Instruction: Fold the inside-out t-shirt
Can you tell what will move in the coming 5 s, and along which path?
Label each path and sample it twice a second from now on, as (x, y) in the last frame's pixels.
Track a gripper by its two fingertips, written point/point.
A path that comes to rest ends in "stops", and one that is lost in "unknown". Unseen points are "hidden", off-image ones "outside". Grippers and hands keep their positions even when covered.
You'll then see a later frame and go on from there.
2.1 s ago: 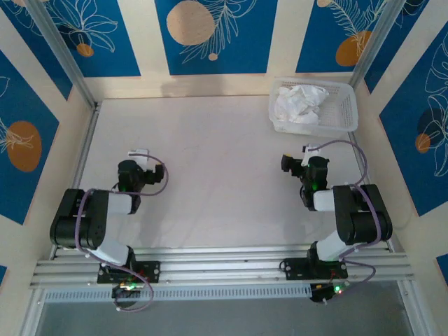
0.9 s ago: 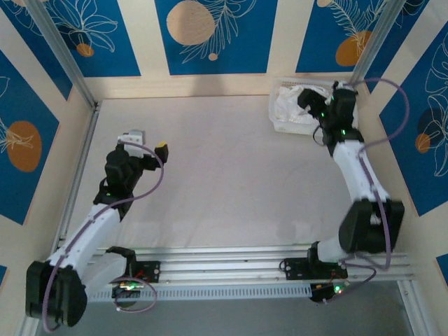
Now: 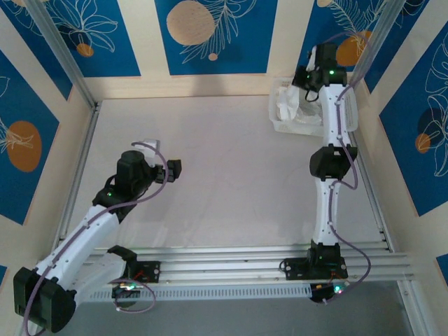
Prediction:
white t-shirt: (298, 102) (268, 93) (250, 129) (235, 177) (224, 203) (218, 197) (212, 191) (209, 188) (212, 192) (226, 200) (228, 201)
robot's left gripper: (152, 157)/(177, 160) (156, 150)/(180, 153) (152, 156)/(177, 157) (176, 181)/(189, 179) (186, 215)/(189, 214) (164, 168)/(164, 168) (164, 161)/(164, 161) (153, 160)/(153, 160) (166, 135)/(166, 135) (182, 154)/(182, 154) (161, 170)/(174, 169)
robot's right gripper: (296, 81)/(296, 81) (304, 14)/(304, 14) (252, 68)/(266, 69) (277, 127)/(293, 130) (216, 199)/(226, 199) (256, 162)/(256, 162) (273, 184)/(277, 186) (223, 181)/(240, 179) (247, 190)/(247, 190) (257, 222)/(262, 221) (226, 151)/(240, 153)

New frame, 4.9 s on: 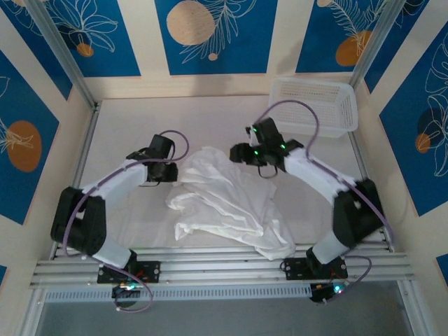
white t-shirt: (228, 202) (228, 201) (229, 193) (234, 173) (235, 143) (206, 160) (203, 163) (199, 148) stops
robot's left gripper: (167, 175)/(173, 175) (166, 190)/(180, 187) (181, 224)/(188, 224) (150, 141)/(150, 141) (115, 96)/(115, 96) (93, 78)/(93, 78) (123, 121)/(146, 117) (169, 142)/(192, 147) (198, 174)/(213, 197) (199, 172)/(214, 195) (218, 183)/(229, 206)
robot's right gripper: (232, 156)/(245, 158) (223, 158)/(223, 158) (232, 137)/(232, 137) (285, 106)/(285, 106) (336, 101)/(336, 101) (309, 52)/(309, 52) (255, 93)/(269, 96) (244, 138)/(259, 140) (256, 195)/(269, 202) (261, 194)/(265, 198) (262, 187)/(262, 187)

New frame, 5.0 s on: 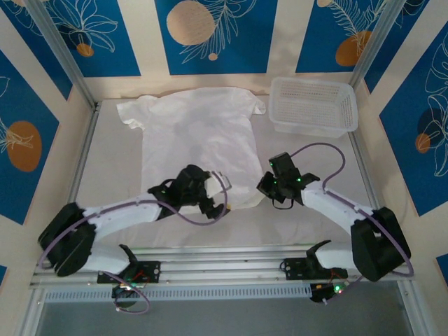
white t-shirt: (199, 148) (199, 148) (201, 148) (206, 148) (208, 147) (207, 143) (211, 138) (211, 145) stops
robot's left gripper: (218, 183)/(229, 205) (232, 173)/(245, 189) (191, 166)/(205, 177) (191, 168)/(191, 168) (200, 160)/(200, 160) (201, 150)/(201, 150) (208, 139)/(208, 139) (225, 127)/(225, 127) (231, 100)/(232, 100) (239, 109)/(239, 109) (255, 93)/(255, 93)
robot's right gripper: (262, 188)/(262, 188) (262, 179)/(262, 179) (273, 178)/(273, 178) (279, 174)/(283, 177) (207, 183)/(207, 183) (203, 159)/(203, 159) (221, 148)/(221, 148) (214, 142)/(214, 142) (207, 169)/(207, 169) (209, 155)/(209, 155) (197, 165)/(197, 165)

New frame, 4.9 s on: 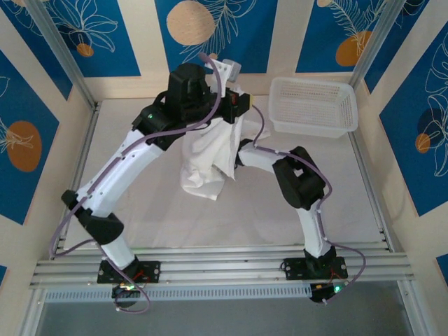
white t-shirt: (214, 144) (209, 141) (200, 144) (198, 152) (192, 155) (192, 156) (207, 157) (221, 158) (220, 153) (219, 148) (230, 145)
robot's left gripper: (253, 99)/(253, 99) (276, 84)/(276, 84) (286, 103)/(287, 103) (278, 112)/(279, 112) (239, 102)/(239, 102) (143, 114)/(144, 114) (165, 169)/(168, 168) (179, 143)/(195, 146) (205, 137)/(205, 137) (233, 162)/(233, 162) (210, 186)/(221, 193)
robot's right gripper: (196, 156)/(196, 156) (186, 157)/(189, 156) (164, 161)/(182, 156) (171, 179)/(185, 169) (182, 178)/(183, 178) (195, 147)/(195, 147) (208, 116)/(208, 116) (202, 115)/(202, 115) (199, 119)/(199, 119) (214, 110)/(214, 110) (235, 80)/(235, 80)

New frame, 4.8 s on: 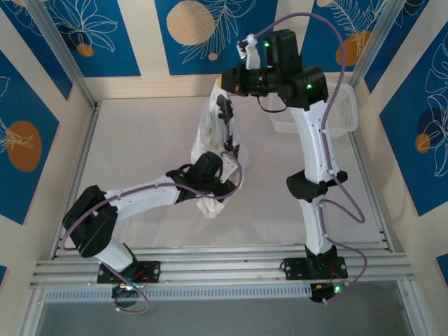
white t-shirt: (218, 146) (247, 143) (250, 153) (242, 157) (234, 159) (226, 164) (217, 169) (218, 169) (218, 169) (218, 170) (232, 172)
robot's left gripper: (233, 186)/(234, 187) (204, 152)/(219, 161) (230, 131)/(240, 139) (236, 138)/(237, 139) (220, 124)/(220, 124) (220, 142)/(220, 142) (218, 143)/(218, 143) (216, 143)/(216, 143) (215, 142)/(215, 142) (212, 145)/(212, 145) (188, 173)/(195, 173)
robot's right gripper: (219, 83)/(219, 83) (259, 82)/(259, 82) (247, 98)/(247, 98) (238, 102)/(238, 102) (284, 150)/(289, 149) (237, 141)/(251, 139) (235, 145)/(235, 145) (252, 144)/(261, 146) (227, 164)/(241, 163) (222, 165)/(228, 167) (245, 137)/(245, 137)

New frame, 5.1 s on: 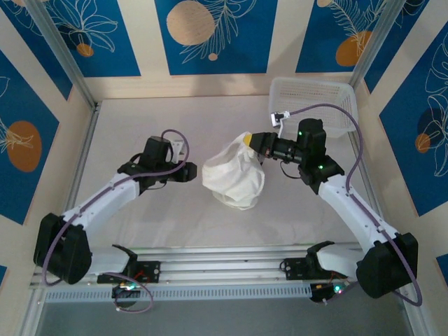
white t-shirt: (235, 173) (240, 174) (242, 171) (239, 172) (237, 178) (225, 179) (223, 181) (221, 183) (223, 184) stops
robot's left gripper: (187, 170)/(195, 170) (229, 175)/(243, 182) (228, 165)/(231, 165) (212, 169)/(213, 169) (212, 168)/(212, 168) (196, 159)/(196, 159) (185, 158)/(196, 157) (192, 172)/(206, 167) (216, 156)/(217, 156) stops
robot's right gripper: (245, 139)/(245, 139) (247, 141)/(247, 141) (260, 132)/(260, 132) (256, 136)/(269, 139) (236, 180)/(253, 175) (236, 172)/(236, 172) (232, 156)/(232, 156) (228, 156)/(228, 156) (242, 168)/(242, 168) (236, 164)/(247, 158) (216, 160)/(224, 158)

